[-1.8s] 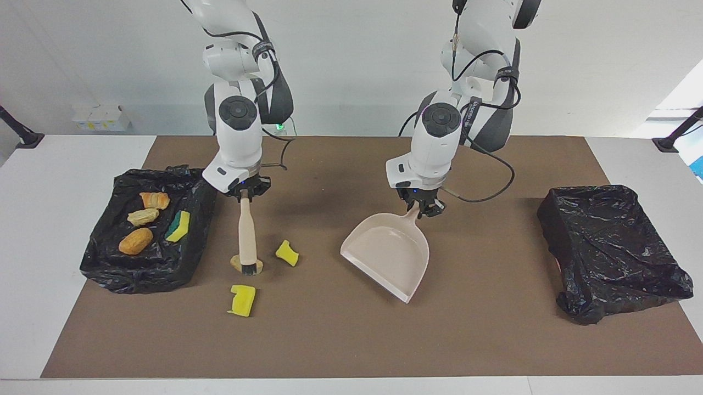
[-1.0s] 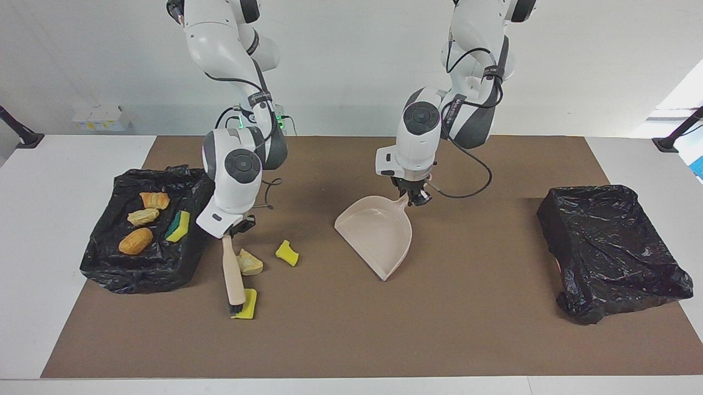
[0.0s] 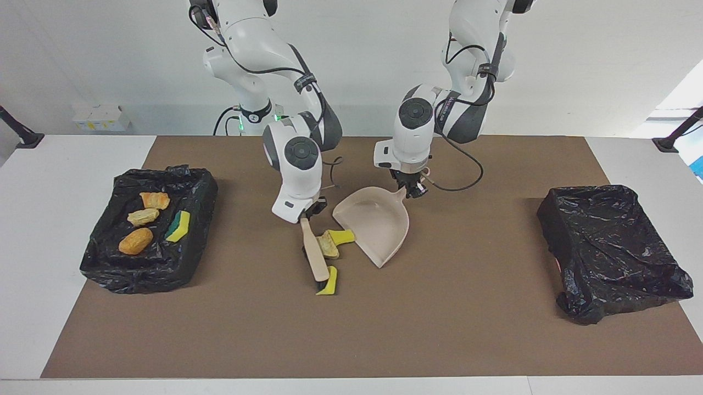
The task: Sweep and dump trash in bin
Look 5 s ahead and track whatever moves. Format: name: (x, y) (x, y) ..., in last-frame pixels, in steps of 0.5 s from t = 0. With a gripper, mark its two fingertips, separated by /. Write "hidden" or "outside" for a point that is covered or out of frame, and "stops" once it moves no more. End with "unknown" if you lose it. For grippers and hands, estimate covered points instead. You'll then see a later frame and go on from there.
beige hand brush: (314, 251) (357, 226) (346, 203) (331, 192) (342, 183) (370, 178) (382, 175) (376, 173) stops
beige dustpan: (373, 221) (373, 222) (376, 221) (386, 221) (416, 210) (463, 196) (517, 185) (570, 181) (610, 199) (645, 216) (670, 223)
piece of bread: (327, 245) (369, 218) (373, 216) (381, 215) (410, 205) (455, 191) (507, 180) (559, 177) (598, 195) (630, 210) (605, 219)
small yellow-green sponge piece: (342, 236) (389, 216) (393, 216) (402, 218) (433, 209) (480, 197) (536, 185) (590, 182) (631, 198) (663, 214) (664, 215)
notched yellow sponge piece: (327, 281) (381, 254) (386, 239) (392, 239) (420, 229) (465, 216) (524, 205) (581, 201) (620, 219) (651, 235) (659, 237)
robot's left gripper: (402, 190)/(409, 197) (403, 191)/(409, 197) (408, 194)/(414, 202) (418, 197)/(422, 206) (455, 192)/(459, 201) (510, 176)/(515, 185) (567, 162)/(574, 172) (617, 158)/(626, 167) (664, 173)/(673, 182) outside outside
robot's right gripper: (299, 221)/(307, 219) (336, 199)/(343, 196) (323, 175)/(330, 171) (308, 160)/(316, 157) (330, 153)/(338, 152) (364, 150)/(372, 150) (374, 150)/(382, 150) (367, 146)/(393, 146) (335, 136)/(367, 134) (292, 149)/(326, 144) (222, 154)/(261, 149)

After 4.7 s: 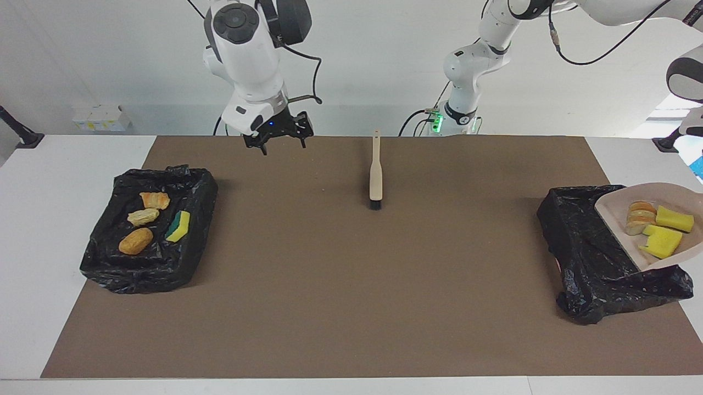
beige dustpan: (657, 223) (678, 223) (702, 213) (698, 204) (645, 213) (574, 228) (525, 253) (485, 275) (440, 277) (415, 277) (403, 278)
piece of bread: (640, 216) (583, 220) (587, 223) (588, 223) hidden hidden (588, 223) stops
small yellow-green sponge piece: (674, 219) (658, 212) (660, 205) (611, 228) hidden (611, 228) stops
notched yellow sponge piece: (661, 241) (658, 234) (638, 219) (631, 216) hidden (631, 216) stops
robot's left gripper: outside outside outside outside (696, 161)/outside (606, 182)/(618, 189) (549, 202)/(561, 208) (490, 231)/(503, 235) (434, 230)/(446, 232) (403, 233)/(414, 235) (391, 236)/(401, 237)
robot's right gripper: (265, 152)/(301, 146) (200, 156)/(240, 152) (168, 153)/(207, 151) stops

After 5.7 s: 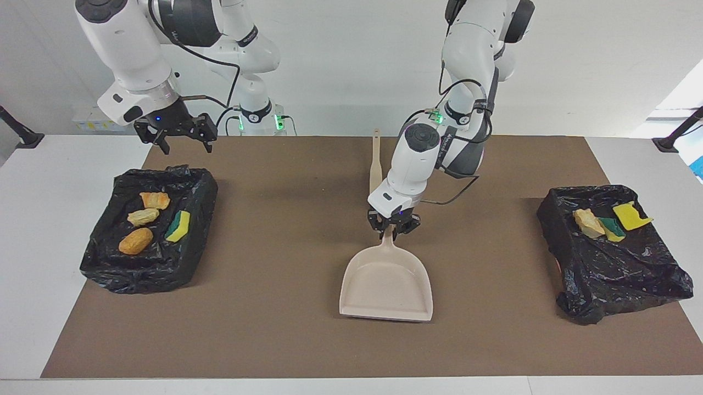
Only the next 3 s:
robot's left gripper: (382, 237)/(393, 239) (380, 237)/(396, 239) (386, 237)/(417, 239) (424, 226)/(458, 229) (496, 190)/(537, 193) (530, 141)/(572, 143) (537, 129)/(579, 132)

